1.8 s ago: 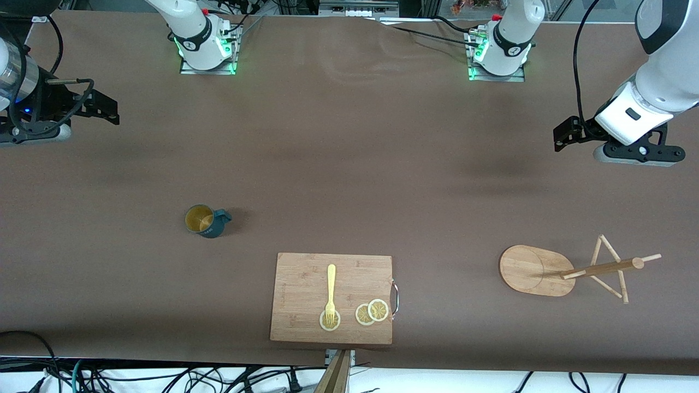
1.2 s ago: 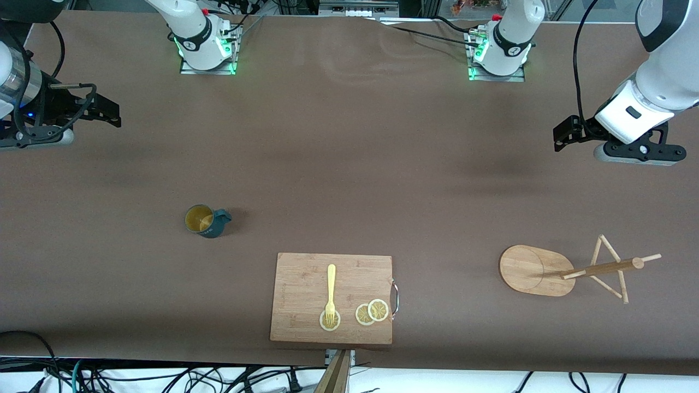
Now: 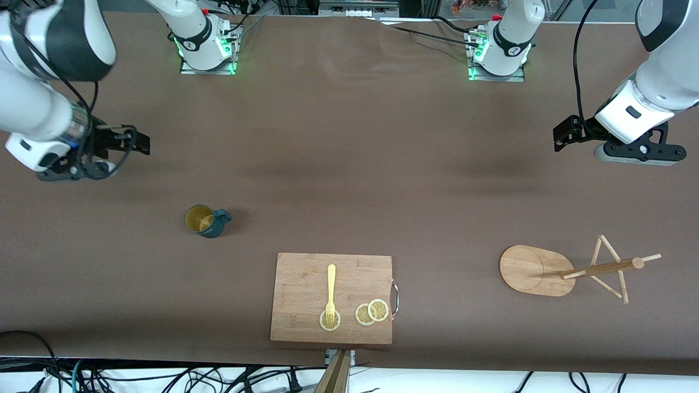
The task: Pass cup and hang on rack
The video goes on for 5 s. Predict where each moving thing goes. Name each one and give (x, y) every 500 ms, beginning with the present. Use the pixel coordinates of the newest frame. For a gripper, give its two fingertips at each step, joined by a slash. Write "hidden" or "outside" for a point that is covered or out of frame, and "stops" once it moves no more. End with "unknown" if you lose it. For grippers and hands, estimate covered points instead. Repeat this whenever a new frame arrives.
teal mug with yellow interior: (206, 222) (206, 222) (206, 222) (206, 222) (212, 220) (241, 219) (294, 207) (364, 193) (394, 180) (402, 177) (402, 177)
robot's right gripper: (107, 154)/(145, 150) (141, 199)/(174, 195) (162, 222)/(192, 217) (178, 220)/(194, 217) (190, 219)/(191, 219) (219, 218)/(220, 218) (280, 202)/(282, 202) (349, 184)/(350, 184) (383, 170)/(384, 170) (387, 167)/(392, 169) (383, 166)/(397, 171)

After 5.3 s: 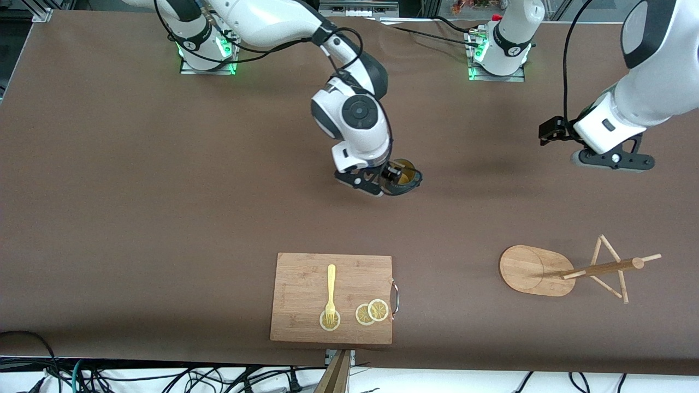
teal mug with yellow interior: (402, 177) (402, 177) (402, 177) (402, 177) (402, 177) (402, 177) (402, 177) (402, 177) (401, 176) (416, 176) (450, 176)
robot's left gripper: (542, 141)/(581, 145) (510, 136)/(541, 151) (478, 159)/(494, 184) (455, 165)/(461, 194) (435, 177)/(439, 206) (425, 169)/(426, 198) (424, 168)/(424, 195) (417, 169)/(417, 192) (412, 177)/(412, 183) (417, 176)/(417, 182) (462, 177)/(461, 184)
robot's right gripper: (368, 174)/(387, 182) (306, 182)/(338, 193) (243, 186)/(278, 191) (170, 152)/(208, 152) (115, 128)/(155, 123) (90, 130)/(131, 124) (69, 123)/(113, 118) stops

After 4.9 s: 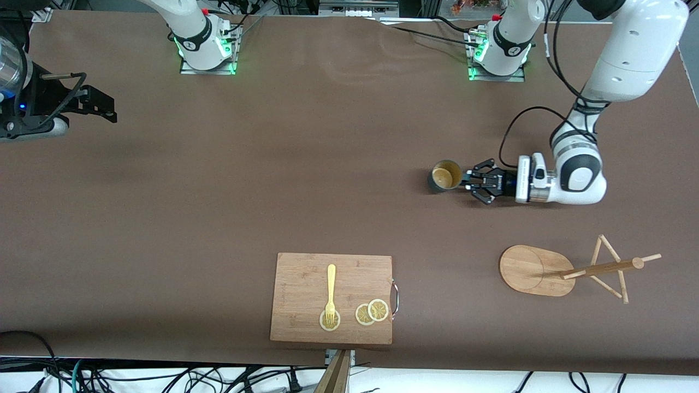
teal mug with yellow interior: (446, 176) (487, 177) (517, 181) (544, 173) (561, 179) (575, 189) (585, 206) (589, 218) (594, 228) (599, 239) (598, 242)
robot's left gripper: (457, 177)/(456, 183) (497, 174)/(497, 181) (528, 174)/(527, 180) (558, 163)/(555, 169) (573, 162)/(568, 165) (592, 179)/(586, 181) (602, 195)/(595, 196) (605, 208)/(598, 207) (612, 217)/(604, 216) (614, 226)/(606, 225) (616, 228)/(604, 227)

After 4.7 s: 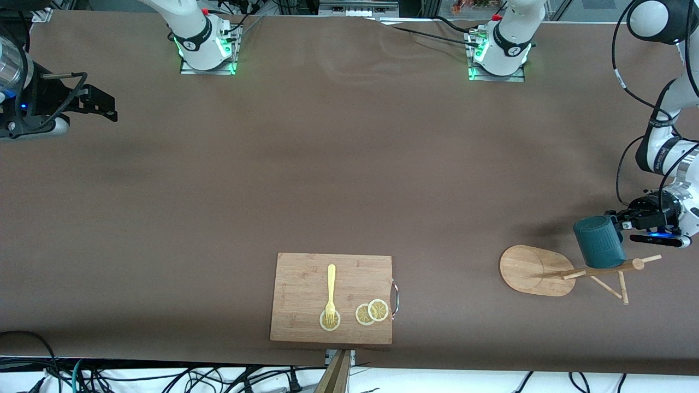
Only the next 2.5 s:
robot's left gripper: (613, 228)/(605, 227) (626, 228)/(601, 226) (633, 214)/(607, 213) (637, 190)/(632, 194) (616, 184)/(643, 194) (562, 181)/(603, 192)

